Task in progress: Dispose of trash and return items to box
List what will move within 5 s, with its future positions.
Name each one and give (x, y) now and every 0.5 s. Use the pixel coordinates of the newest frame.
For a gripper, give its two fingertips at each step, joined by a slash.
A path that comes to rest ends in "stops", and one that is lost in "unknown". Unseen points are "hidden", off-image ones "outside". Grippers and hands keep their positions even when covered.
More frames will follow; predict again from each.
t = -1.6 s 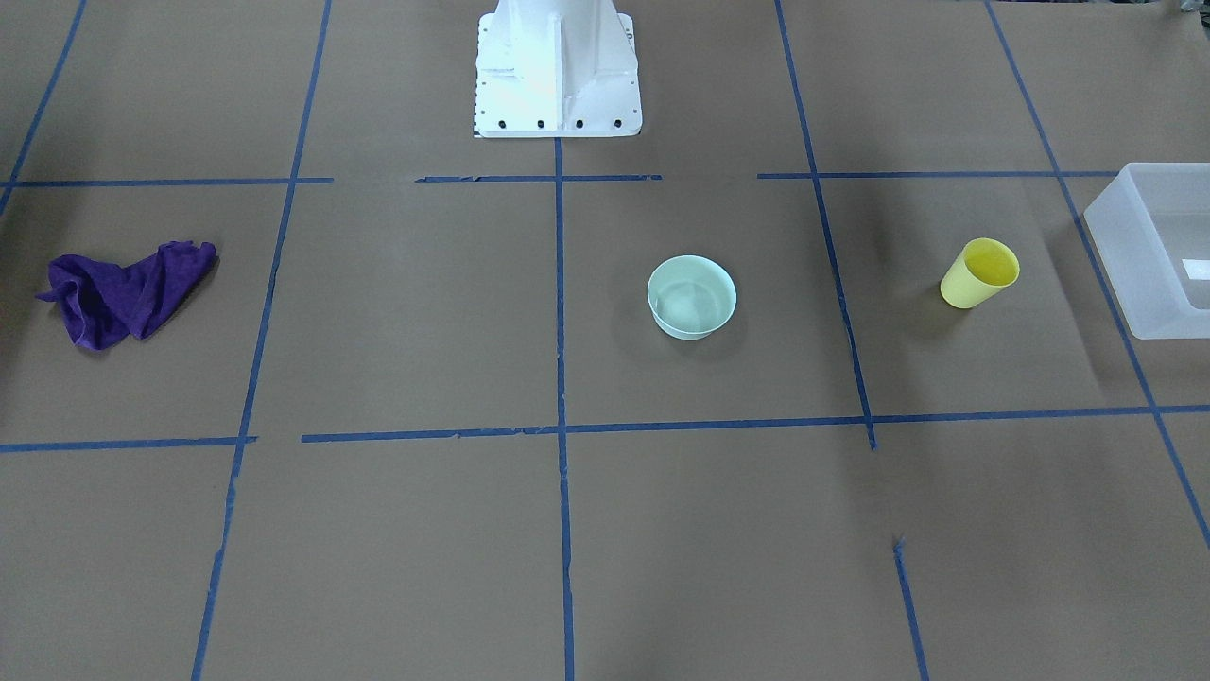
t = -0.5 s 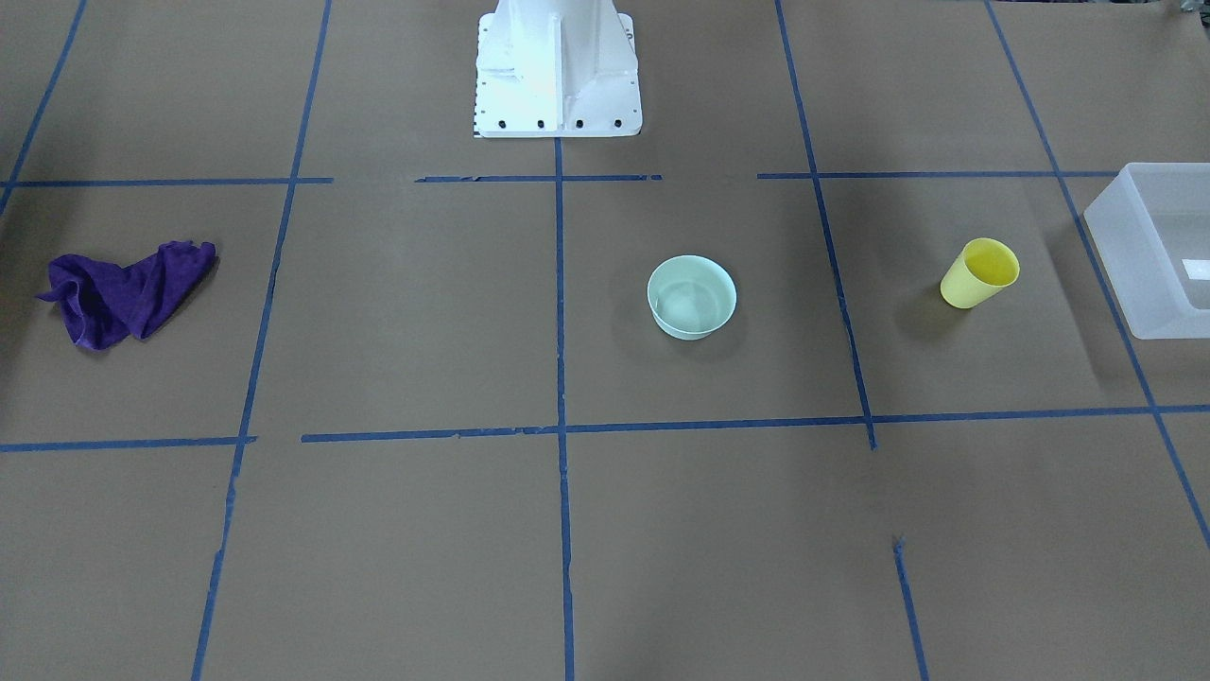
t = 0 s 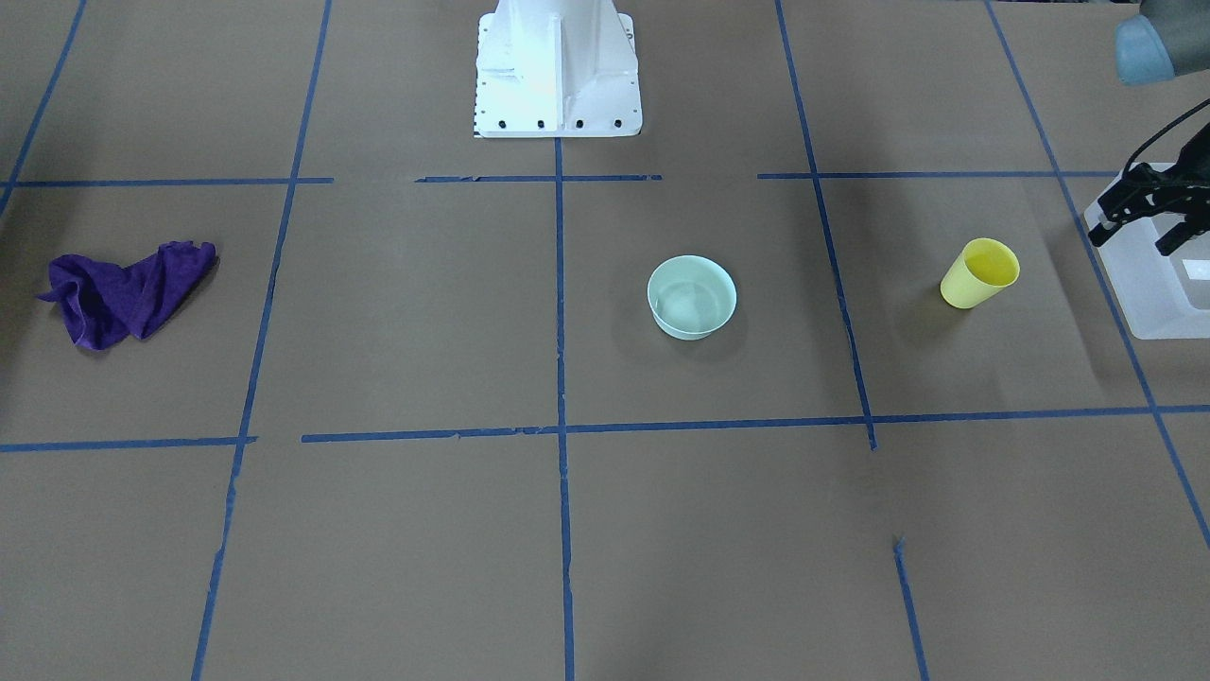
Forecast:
yellow cup: (979, 272) (979, 272) (979, 272) (979, 272) (979, 272) (966, 264) (966, 250) (979, 236) (1012, 233) (1105, 250) (1202, 268)
robot's left gripper: (1156, 251)/(1094, 242) (1097, 250)/(1039, 244) (1054, 257)/(999, 252) (1043, 262)/(990, 258) (1028, 273)/(991, 270) (985, 278)/(982, 278) (981, 242)/(979, 242) (993, 233)/(991, 233) (1039, 240)/(1037, 240) (1125, 252)/(1123, 252) outside
robot's right gripper: outside outside outside outside outside outside outside outside (22, 291)/outside (115, 281)/(46, 294) (133, 281)/(71, 293)

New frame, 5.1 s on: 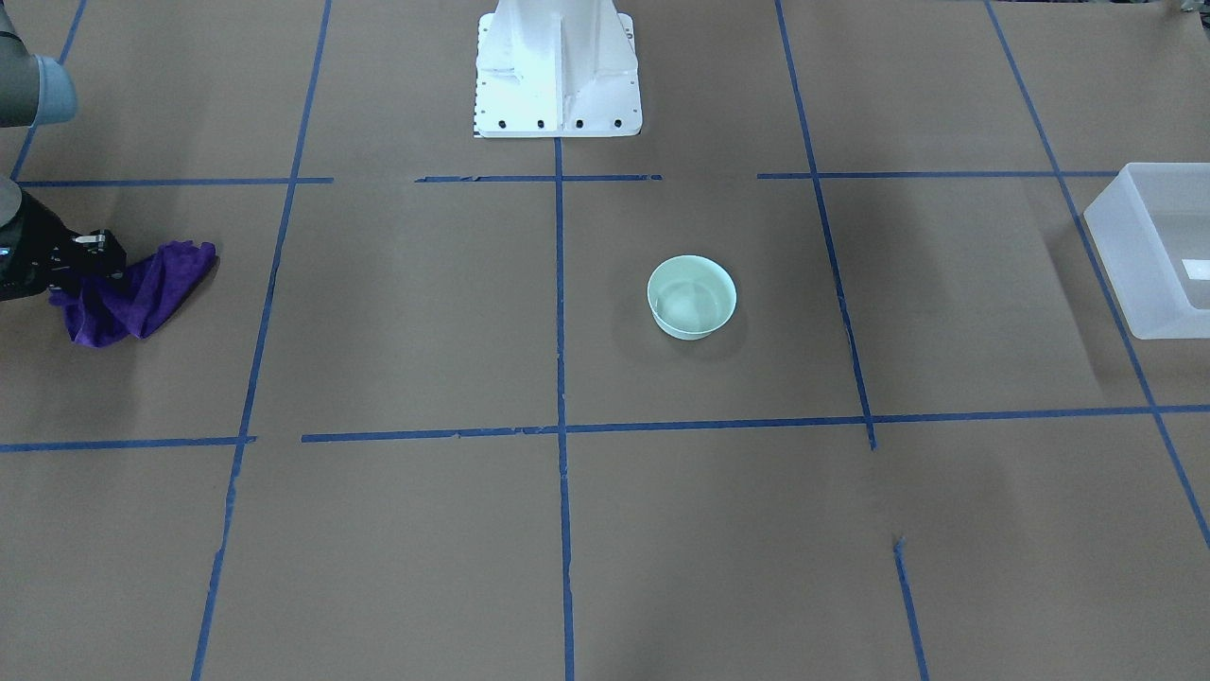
purple cloth: (129, 293) (104, 274) (80, 254) (56, 235) (23, 249) (4, 257) hidden hidden hidden hidden hidden
robot's left gripper: outside outside outside outside outside outside outside/(1202, 249) outside outside outside/(1180, 277) (1126, 295)/(1048, 288)
robot's right gripper: (128, 284)/(82, 293) (114, 285)/(108, 286) (77, 255)/(71, 256) (2, 201)/outside outside outside outside outside outside outside outside

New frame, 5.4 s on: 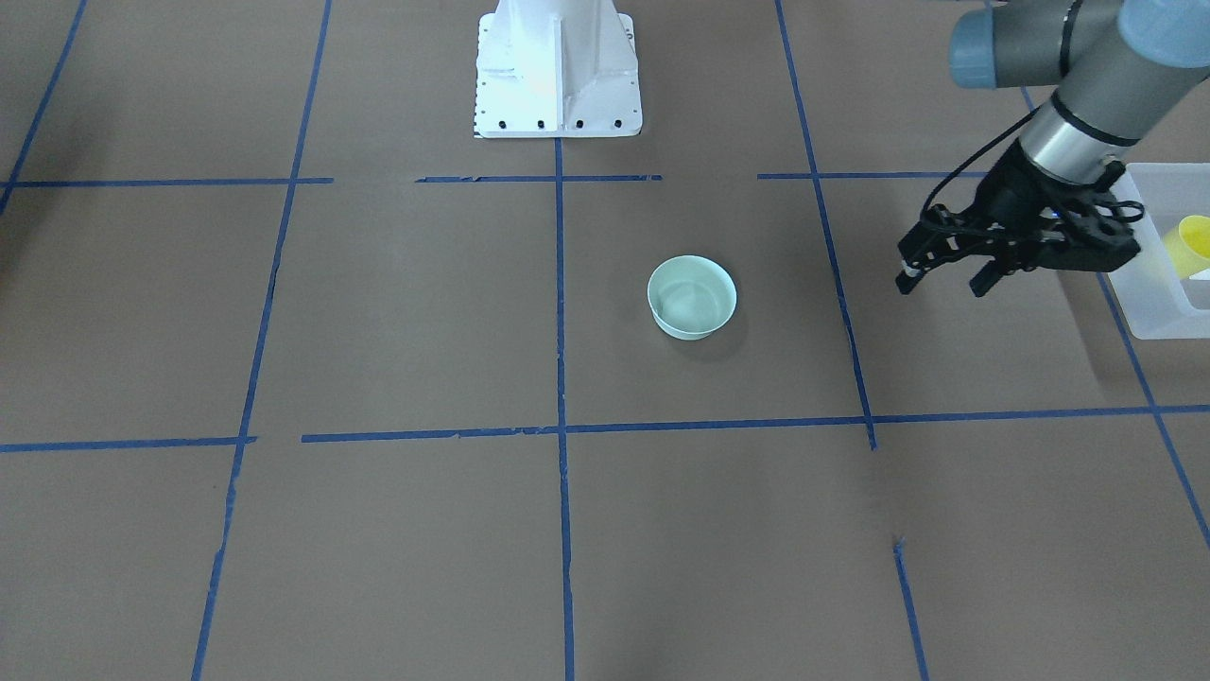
pale green bowl: (692, 297) (692, 297) (692, 296) (694, 288) (695, 279) (736, 281) (837, 297) (937, 313) hidden hidden hidden
robot's left gripper: (975, 293)/(907, 290) (819, 285)/(757, 289) (769, 288)/(712, 294) (752, 285)/(706, 292) (719, 289)/(718, 289) (755, 274)/(753, 275) (840, 293)/(838, 293) (962, 314)/(959, 315) (1114, 325)/(1111, 325) outside outside

